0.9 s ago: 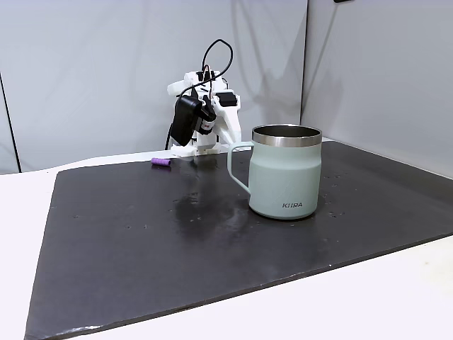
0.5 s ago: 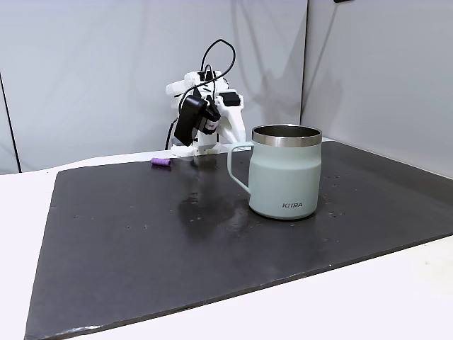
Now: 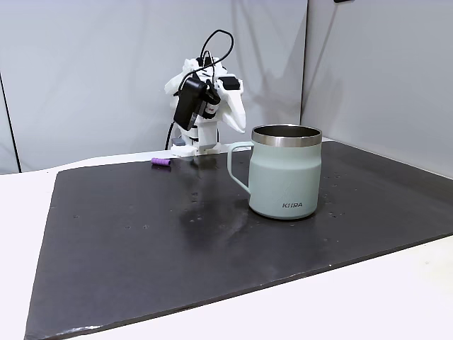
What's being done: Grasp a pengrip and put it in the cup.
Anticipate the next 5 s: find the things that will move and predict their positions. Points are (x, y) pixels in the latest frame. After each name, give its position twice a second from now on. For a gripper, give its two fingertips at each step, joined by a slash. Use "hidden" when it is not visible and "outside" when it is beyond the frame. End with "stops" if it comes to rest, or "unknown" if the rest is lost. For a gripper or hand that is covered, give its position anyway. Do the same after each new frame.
purple pen grip: (161, 162) (161, 162) (161, 162) (161, 162) (161, 162) (161, 162) (161, 162) (162, 161) (163, 159) (168, 149) (185, 121)
white robot gripper: (243, 132)/(241, 132) (219, 95)/(217, 98) (181, 90)/(181, 97) (165, 103)/(168, 112) (153, 120)/(157, 130) (157, 144)/(161, 145) (160, 158)/(164, 154) (161, 159)/(164, 155) (163, 160)/(165, 156) (168, 152)/(169, 148) (186, 123)/(185, 119)

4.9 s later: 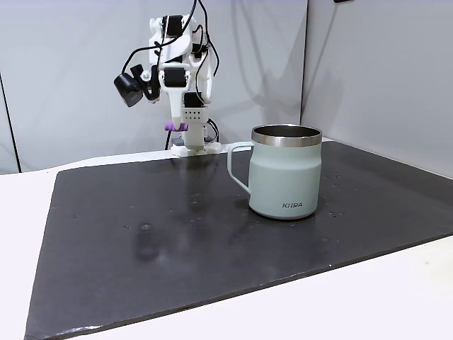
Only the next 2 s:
purple pen grip: (176, 127) (220, 97) (254, 86) (274, 96) (284, 104)
white robot gripper: (177, 129)/(177, 125) (222, 98)/(219, 96) (256, 87)/(252, 86) (276, 97)/(271, 96) (287, 104)/(282, 104)

